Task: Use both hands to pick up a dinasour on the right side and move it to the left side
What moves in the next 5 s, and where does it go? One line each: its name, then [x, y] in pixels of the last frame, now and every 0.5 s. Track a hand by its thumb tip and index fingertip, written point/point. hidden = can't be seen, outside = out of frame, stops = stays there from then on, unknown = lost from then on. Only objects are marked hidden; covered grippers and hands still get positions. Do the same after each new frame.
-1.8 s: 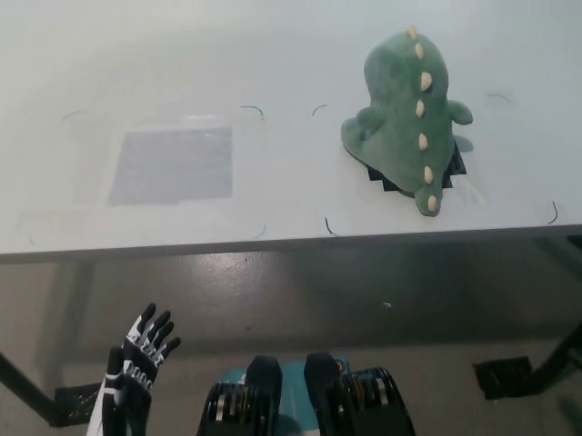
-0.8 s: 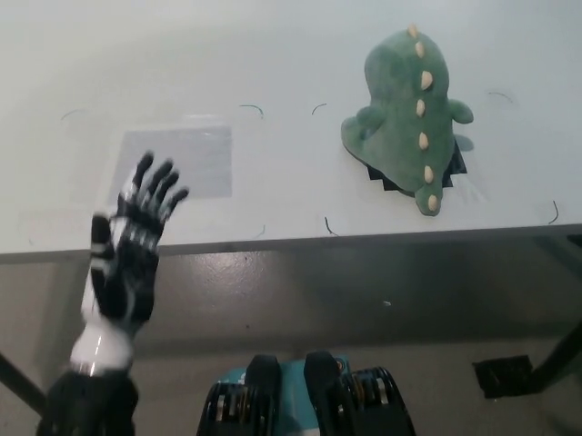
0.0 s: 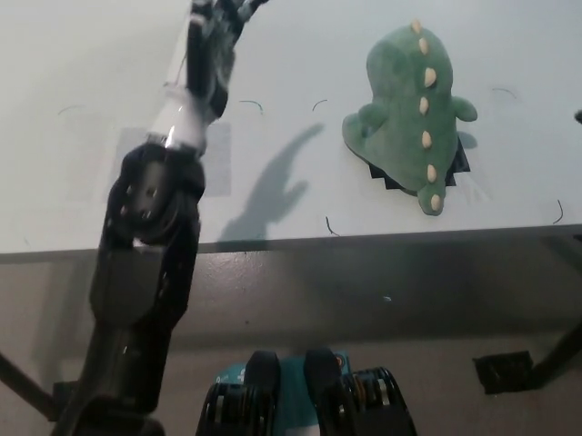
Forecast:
left robot hand: [204, 0]/[237, 0] [281, 0]/[300, 0] [319, 0]/[332, 0] [341, 0]/[350, 0] [335, 0]/[338, 19] [329, 18]/[329, 50] [339, 43]/[339, 74] [344, 54]/[344, 84] [338, 74]/[337, 104] [341, 74]/[341, 105] [348, 74]/[347, 105]
right robot hand: [577, 116]/[580, 73] [552, 27]/[578, 12] [523, 12]/[554, 0] [517, 37]/[551, 9] [525, 81]/[561, 45] [525, 88]/[562, 50] [504, 106]/[537, 74] [494, 120]/[527, 85] [476, 129]/[507, 96] [455, 127]/[486, 98] [434, 123]/[468, 98]

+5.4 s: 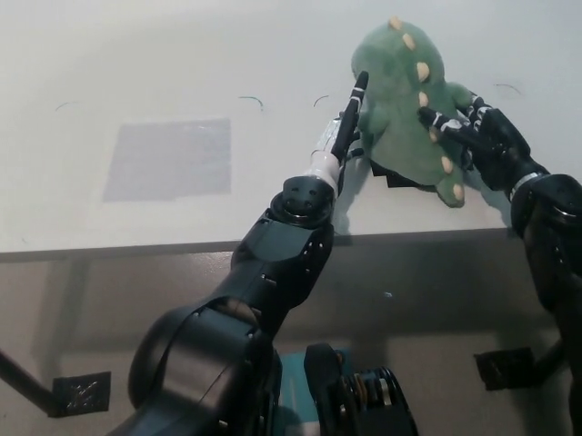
green plush dinosaur: [410, 111] [411, 107] [411, 102] [401, 107] [370, 113] [315, 119] [261, 130] [222, 143] [192, 155] [166, 164] [167, 148]
left robot hand: [364, 74]/[360, 105] [373, 73]/[368, 105] [376, 69]/[371, 102] [365, 77]/[361, 108] [331, 85]/[331, 113] [276, 100]/[282, 121] [223, 118]/[233, 134] [177, 134]/[192, 147] [140, 149]/[159, 159] [108, 163]/[133, 170] [108, 138]/[134, 147]
right robot hand: [420, 112]/[462, 92] [412, 111]/[461, 86] [411, 102]/[463, 78] [397, 115]/[451, 86] [364, 131]/[418, 98] [312, 149]/[364, 104] [262, 164]/[310, 107] [225, 185]/[269, 122] [197, 201]/[239, 135] [173, 211]/[212, 142] [177, 195]/[213, 124]

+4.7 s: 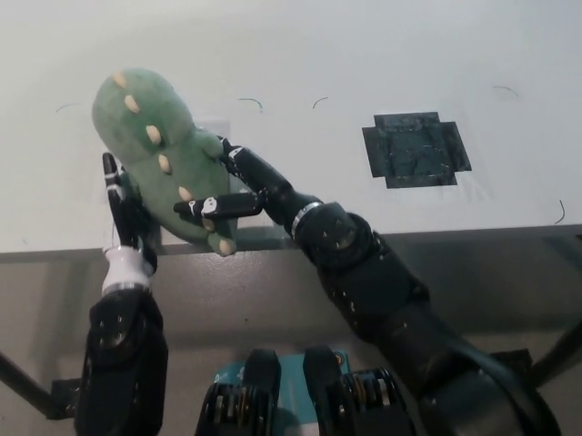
green plush dinosaur: [166, 158] [167, 141] [166, 139] [196, 136] [221, 136] stops
left robot hand: [107, 154]/[132, 162] [109, 126]/[135, 137] [108, 124]/[134, 135] [90, 122]/[117, 122] [63, 137]/[90, 133] [53, 157]/[82, 142] [58, 180]/[91, 156] [75, 197]/[108, 165] [89, 207]/[122, 169] [105, 222]/[137, 181] [105, 233]/[139, 191]
right robot hand: [176, 207]/[211, 135] [177, 187]/[215, 116] [176, 182]/[209, 111] [208, 165]/[228, 93] [232, 147]/[254, 68] [269, 135]/[293, 52] [324, 154]/[346, 56] [404, 196]/[426, 95] [468, 251]/[491, 147] [512, 318]/[531, 216] [559, 386]/[569, 289]

